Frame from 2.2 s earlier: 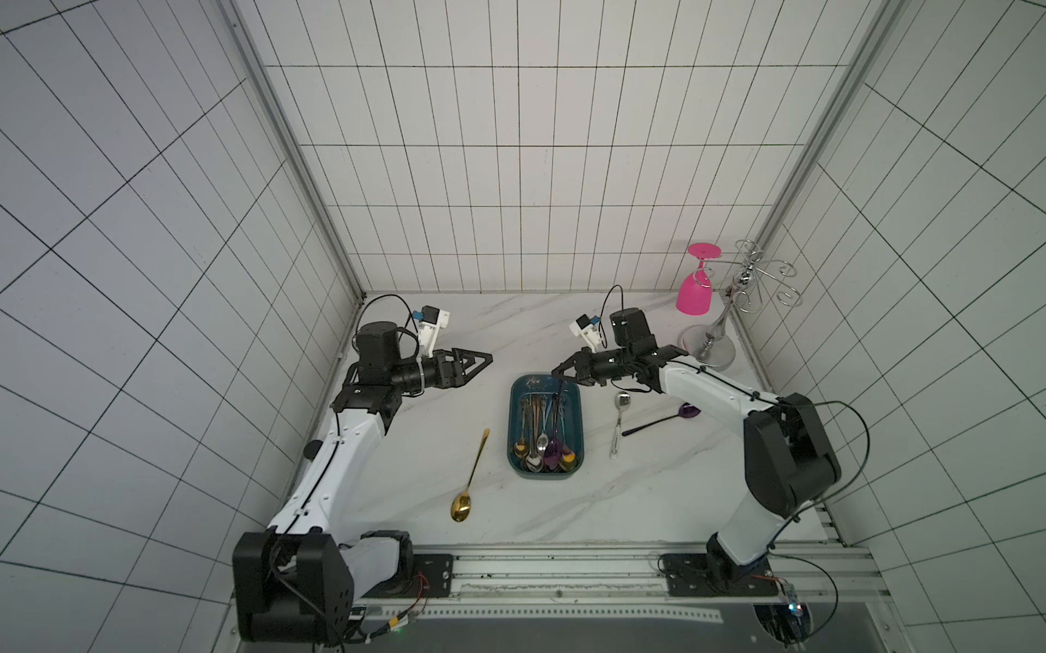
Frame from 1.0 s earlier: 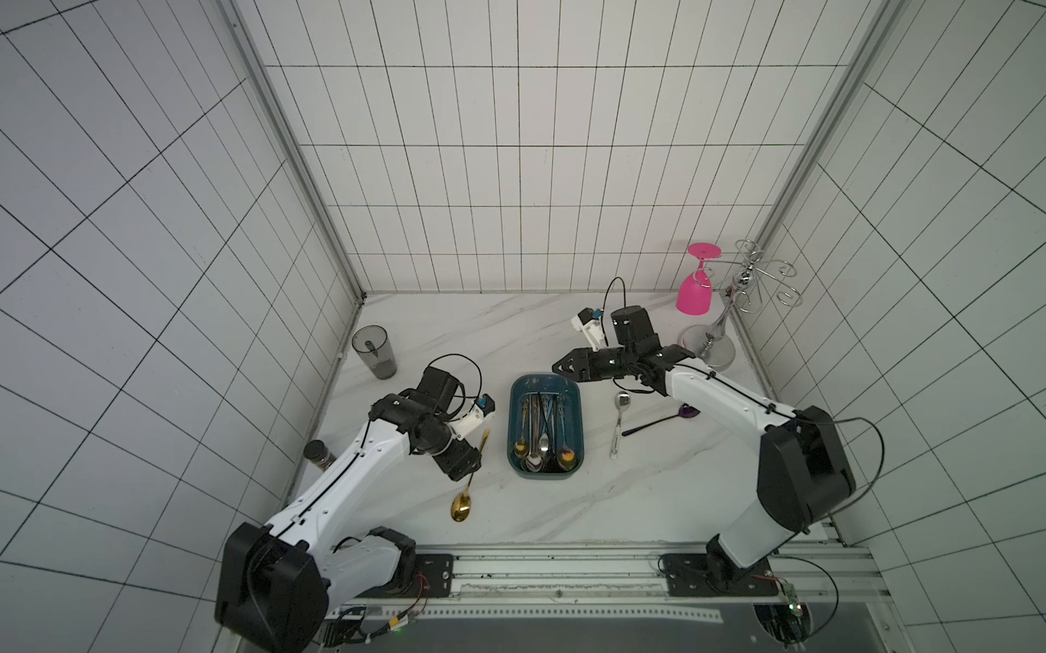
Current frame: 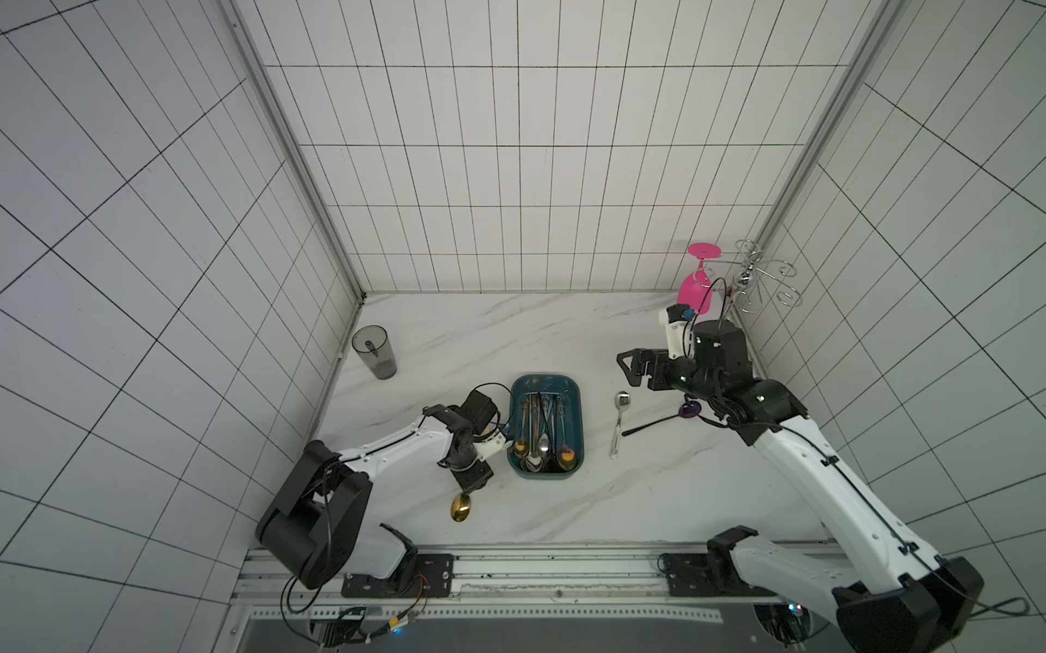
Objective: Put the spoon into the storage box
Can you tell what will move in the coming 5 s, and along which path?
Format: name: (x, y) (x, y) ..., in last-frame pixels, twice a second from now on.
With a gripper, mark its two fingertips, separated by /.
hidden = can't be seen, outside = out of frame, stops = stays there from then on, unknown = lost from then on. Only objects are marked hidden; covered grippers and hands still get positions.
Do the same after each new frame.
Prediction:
gold spoon: (469, 482) (464, 480) (438, 474) (433, 472) (433, 473) (448, 426) (502, 364) (527, 366) (537, 384) (546, 399) (544, 401)
robot's left gripper: (469, 468)/(481, 487) (470, 463)/(477, 474) (453, 462)/(455, 466) (435, 468)/(443, 482) (435, 475)/(435, 475) (451, 431)/(452, 431) (502, 368)/(503, 368) (533, 380)/(533, 380) (546, 393)/(546, 393) stops
robot's right gripper: (619, 357)/(656, 357) (627, 361)/(665, 360) (630, 362)/(668, 361) (629, 363)/(668, 362) (629, 364)/(668, 364) (628, 365)/(667, 365) (617, 364)/(651, 363) (594, 338)/(607, 339) (554, 349)/(561, 353) (540, 344)/(543, 346) (540, 342)/(540, 342)

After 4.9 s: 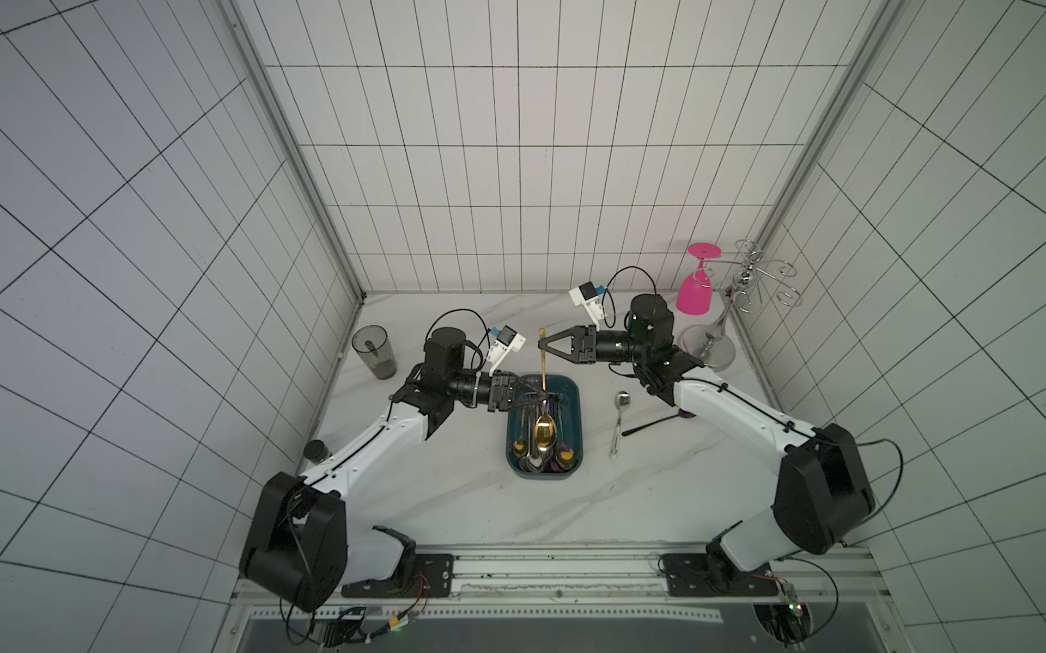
gold spoon: (544, 400) (544, 406) (543, 425) (540, 432) stops
silver spoon: (619, 420) (619, 420) (619, 420) (619, 420) (619, 420) (619, 420) (619, 420) (619, 420) (618, 420) (612, 405) (594, 391)
robot's left gripper: (546, 395)/(546, 395) (489, 360)/(500, 364) (463, 352)/(484, 352) (461, 352)/(482, 352) (461, 352)/(482, 351) (460, 352)/(482, 351) (460, 352)/(482, 351) (460, 352)/(482, 352) (460, 352)/(482, 352) (459, 353)/(482, 352) (463, 345)/(485, 348)
robot's right gripper: (540, 342)/(540, 343) (542, 354)/(543, 354) (542, 380)/(542, 380) (538, 387)/(542, 388) (556, 381)/(568, 382) (598, 403)/(618, 405) (611, 425)/(631, 431) (607, 435)/(624, 440) (612, 437)/(618, 438) (612, 435)/(616, 436) (609, 403)/(614, 400)

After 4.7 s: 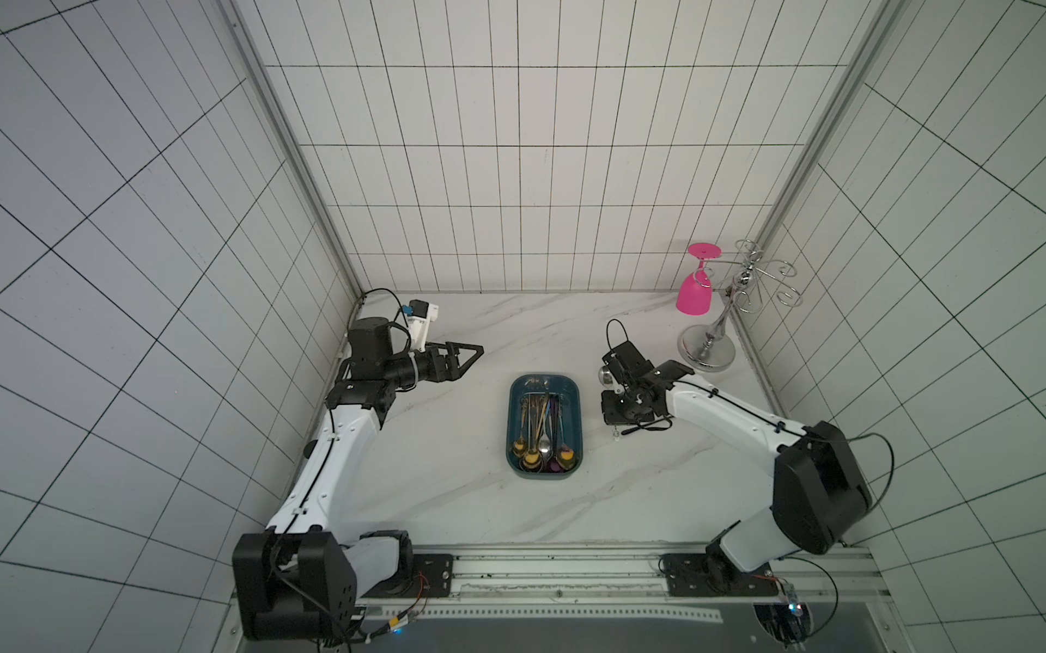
silver spoon: (610, 400) (587, 387) (558, 407) (555, 408) (550, 399) (532, 366) (524, 347) (521, 342) (520, 341) (522, 350) (533, 395)
robot's left gripper: (458, 349)/(481, 350) (479, 354)/(501, 360) (519, 394)/(535, 402) (528, 404)/(534, 407) (529, 405)/(529, 405) (501, 378)/(501, 378) (497, 367)/(497, 366) (497, 363)/(497, 363) (497, 363)/(497, 363) (492, 367)/(497, 357) (456, 353)/(472, 341)
robot's right gripper: (610, 417)/(615, 417) (599, 408)/(603, 404) (580, 423)/(582, 418) (576, 420)/(577, 414) (575, 417)/(577, 406) (564, 384)/(597, 353) (554, 347)/(578, 352) (547, 327)/(556, 340) (539, 319)/(543, 327) (540, 322)/(541, 324) (543, 361)/(545, 362)

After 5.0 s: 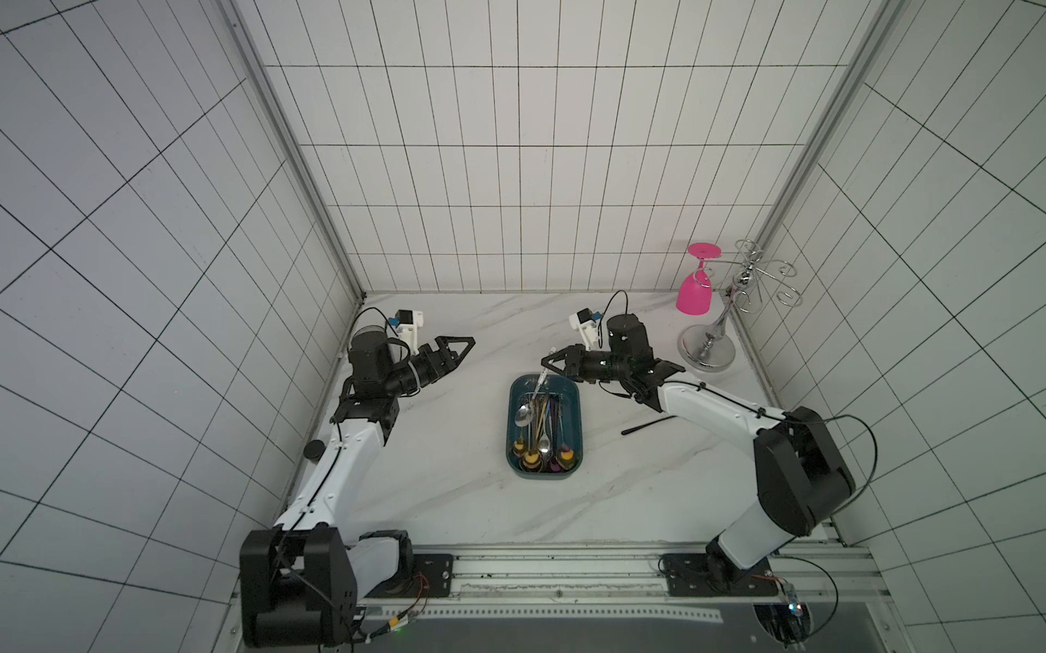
silver spoon: (533, 395) (541, 424) (523, 428) stops
purple spoon: (665, 418) (665, 418) (665, 418) (665, 418) (665, 418) (665, 418) (665, 418) (665, 418) (662, 414) (655, 399) (633, 379)
robot's left gripper: (456, 353)/(472, 341) (438, 360)/(464, 349) (436, 360)/(464, 350) (436, 361)/(463, 350) (435, 361)/(463, 350) (435, 360)/(463, 349) (434, 360)/(462, 349) (434, 360)/(461, 349) (433, 360)/(461, 349) (432, 360)/(460, 349) (436, 351)/(462, 342)
robot's right gripper: (543, 361)/(545, 362) (541, 393)/(543, 393) (525, 401)/(532, 400) (544, 381)/(557, 380) (596, 388)/(627, 392) (625, 399)/(662, 417) (635, 417)/(666, 439) (649, 418)/(663, 427) (654, 416)/(658, 419) (658, 409)/(659, 410) (631, 379)/(632, 379)

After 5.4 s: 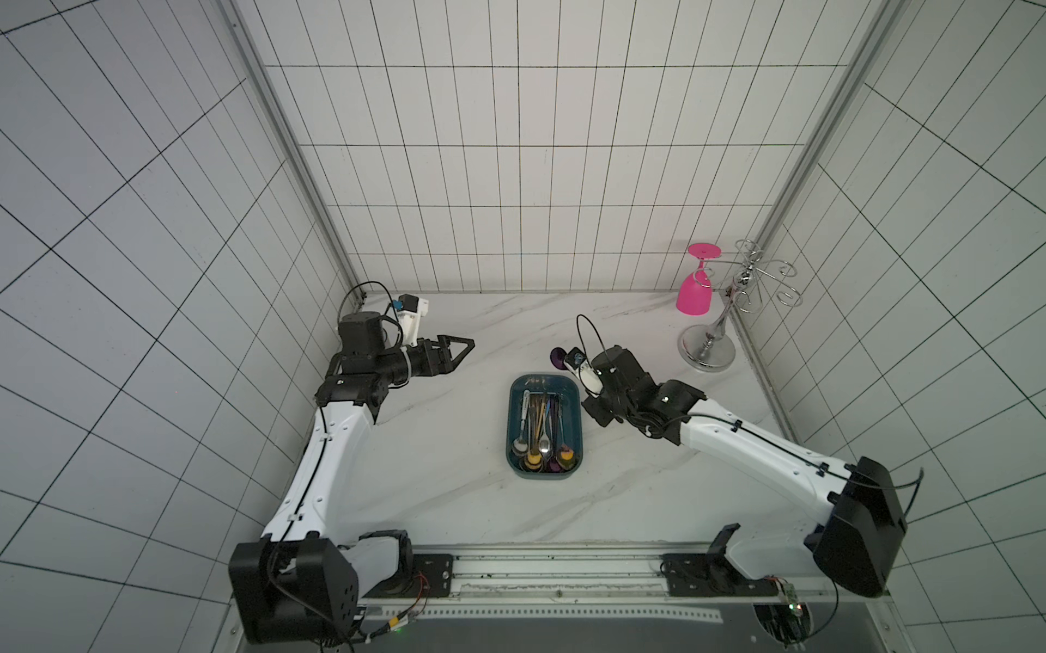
purple spoon: (580, 379) (557, 410) (550, 406) (549, 406) (539, 390) (517, 358) (507, 335) (503, 323) stops
robot's left gripper: (449, 346)/(473, 344) (490, 374)/(508, 381) (509, 400)/(523, 406) (514, 400)/(518, 401) (511, 397)/(511, 397) (482, 369)/(482, 368) (478, 361)/(478, 361) (479, 349)/(479, 349) stops
robot's right gripper: (588, 390)/(589, 389) (569, 410)/(569, 408) (563, 404)/(564, 402) (560, 404)/(560, 402) (555, 408)/(557, 397) (534, 386)/(565, 345) (546, 338)/(582, 329) (528, 329)/(549, 332) (519, 311)/(528, 318) (512, 304)/(518, 309) (511, 306)/(512, 306)

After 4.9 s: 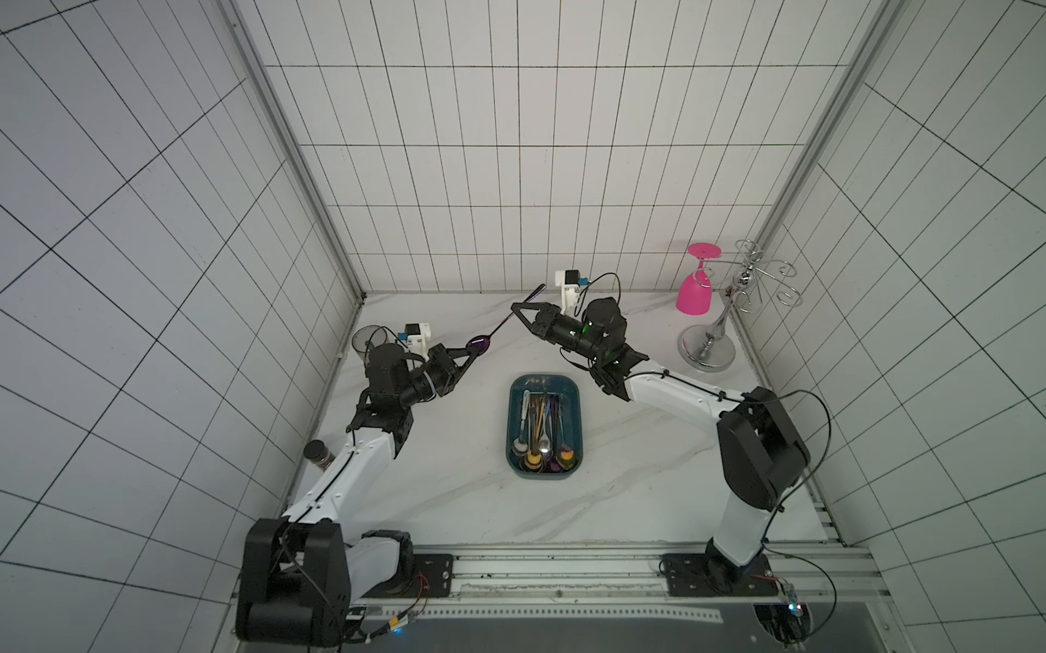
purple spoon: (500, 325) (500, 326) (518, 333) (535, 358) (545, 401) (551, 426) (554, 432) (559, 439) stops
robot's left gripper: (476, 351)/(476, 350) (473, 353)/(475, 348) (466, 355)/(477, 339) (425, 344)/(459, 336) (412, 349)/(450, 343) (412, 349)/(451, 344) (404, 347)/(444, 340) (394, 352)/(435, 346) (398, 366)/(437, 361) (394, 375)/(432, 368) (389, 368)/(427, 360)
robot's right gripper: (512, 306)/(512, 306) (512, 308)/(513, 308) (528, 302)/(528, 302) (541, 334)/(542, 334) (547, 391)/(547, 391) (546, 402)/(547, 401) (546, 402)/(554, 400) (578, 385)/(598, 374) (627, 371)/(669, 361) (666, 381)/(711, 379) (674, 377)/(717, 379)

